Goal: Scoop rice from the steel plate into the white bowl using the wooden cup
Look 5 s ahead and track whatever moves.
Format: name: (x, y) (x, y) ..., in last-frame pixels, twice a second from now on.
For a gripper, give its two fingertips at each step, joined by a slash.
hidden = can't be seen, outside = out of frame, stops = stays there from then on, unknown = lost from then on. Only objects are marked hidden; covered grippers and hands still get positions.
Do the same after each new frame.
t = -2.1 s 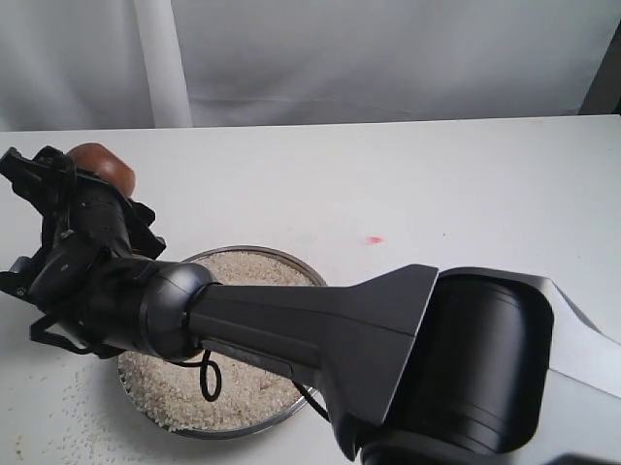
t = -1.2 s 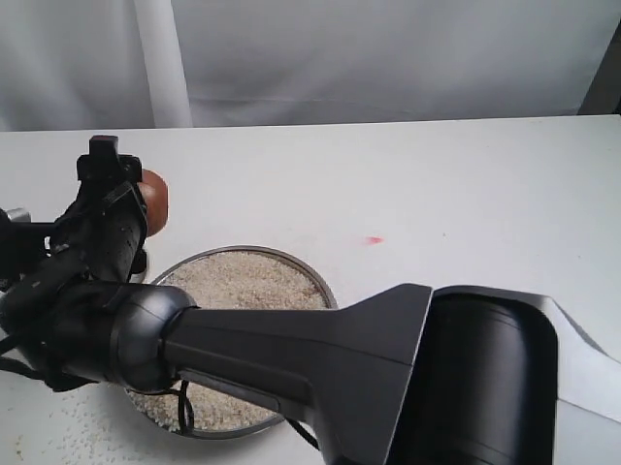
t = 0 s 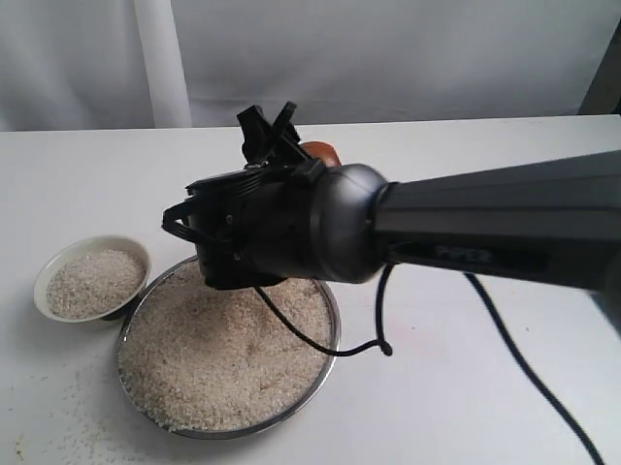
wooden cup: (304, 178) (294, 209) (285, 240) (279, 256) (256, 277) (235, 300) (223, 312) (224, 312) (227, 310) (229, 301) (223, 291)
robot's right gripper: (323, 208)/(290, 148) (319, 245)/(282, 196) (306, 267)/(267, 219) (302, 279)/(263, 232) (278, 305)/(239, 257) (255, 323)/(221, 270) (237, 339)/(211, 280) (230, 349)/(214, 286) (224, 351)/(221, 286) (215, 335)/(226, 267) (211, 326)/(221, 257)

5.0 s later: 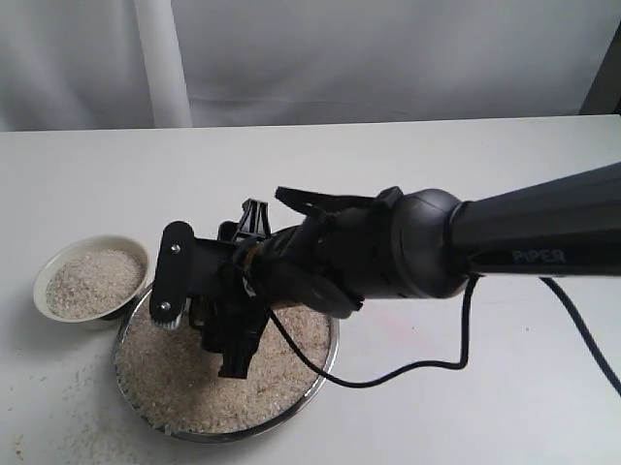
wooden cup: (223, 291) (157, 202) (135, 206) (134, 211) (122, 198) (108, 188) (98, 180) (106, 180) (137, 173) (216, 181) (270, 230)
robot's right gripper: (211, 326)/(221, 257) (135, 220)/(138, 148) (148, 241)/(125, 181) (145, 228)/(107, 175) (140, 214)/(92, 167) (125, 204)/(67, 163) (114, 187)/(48, 153) (122, 189)/(57, 157) (130, 184)/(114, 114) (269, 216)/(243, 150) (299, 259)/(265, 209)

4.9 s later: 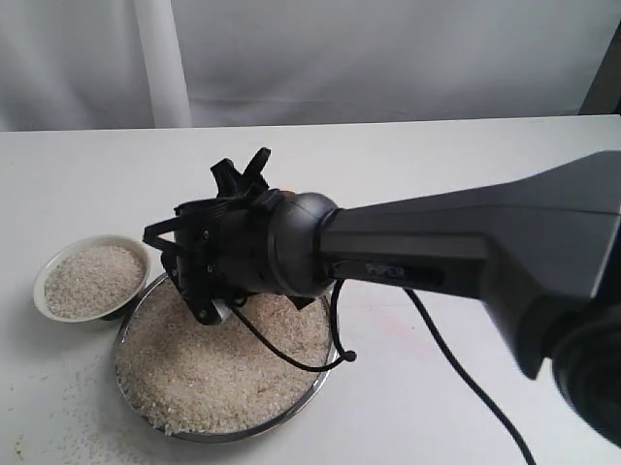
wooden cup: (271, 226) (266, 248) (251, 268) (238, 287) (227, 302) (222, 309) (217, 312) (214, 312) (212, 312) (207, 310) (200, 310)
robot's right gripper: (297, 252)/(263, 200) (292, 271)/(254, 224) (268, 296)/(228, 249) (259, 315)/(220, 267) (251, 329)/(215, 276) (240, 337)/(211, 279) (229, 340)/(212, 278) (220, 342)/(219, 277) (210, 343)/(218, 277) (203, 348)/(219, 283) (182, 354)/(208, 290)

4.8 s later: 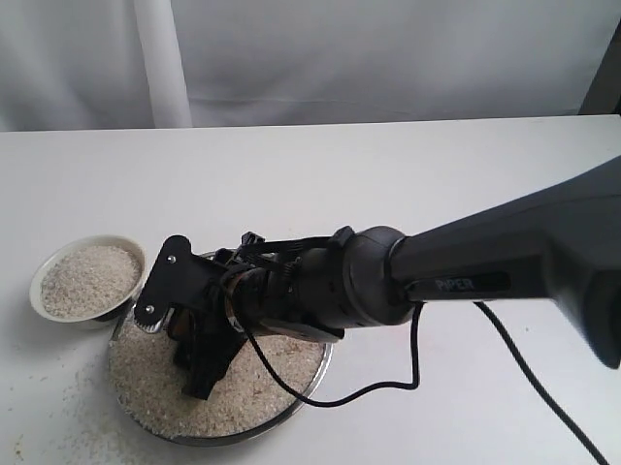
wooden cup: (201, 310) (199, 309) (195, 305) (191, 288) (178, 247) (126, 194) (117, 212) (111, 207) (105, 202) (100, 191) (96, 179)
robot's right gripper: (183, 355)/(208, 291) (178, 354)/(204, 291) (177, 344)/(206, 280) (156, 327)/(189, 263) (171, 284)/(193, 219) (104, 202)/(104, 131) (119, 241)/(83, 184) (128, 232)/(78, 186) (118, 218)/(59, 178) (112, 195)/(44, 164) (114, 212)/(62, 163)

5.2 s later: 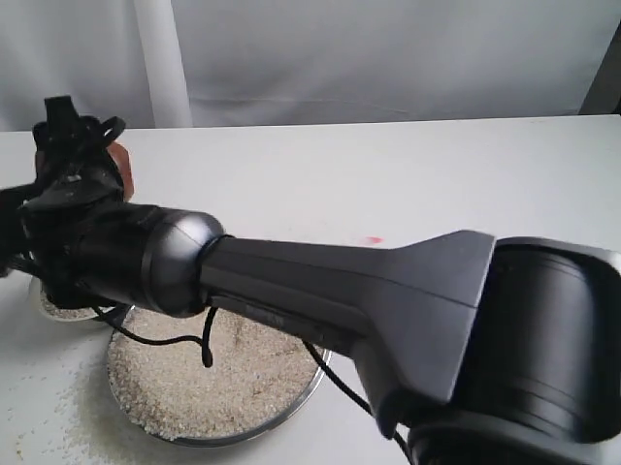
wooden cup: (94, 174) (143, 157) (294, 100) (448, 134) (470, 196) (473, 234) (472, 255) (471, 277) (472, 287) (480, 290) (481, 291)
robot's right gripper: (88, 198)/(70, 129) (118, 191)/(146, 117) (271, 114)/(325, 51) (401, 157)/(469, 122) (430, 198)/(496, 178) (427, 249)/(487, 230) (431, 271)/(491, 252) (432, 286)/(490, 266) (427, 291)/(487, 268) (422, 277)/(498, 246) (440, 237)/(526, 204)

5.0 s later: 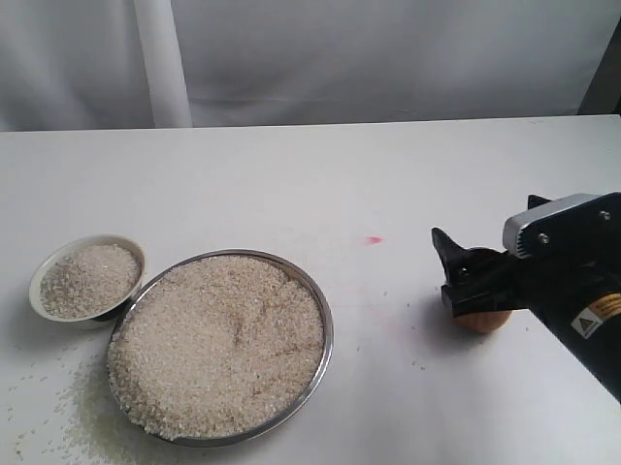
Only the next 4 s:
robot's right gripper: (440, 237)/(526, 204) (493, 214)/(494, 214) (493, 214)/(494, 214) (510, 205)/(510, 204) outside outside outside outside outside

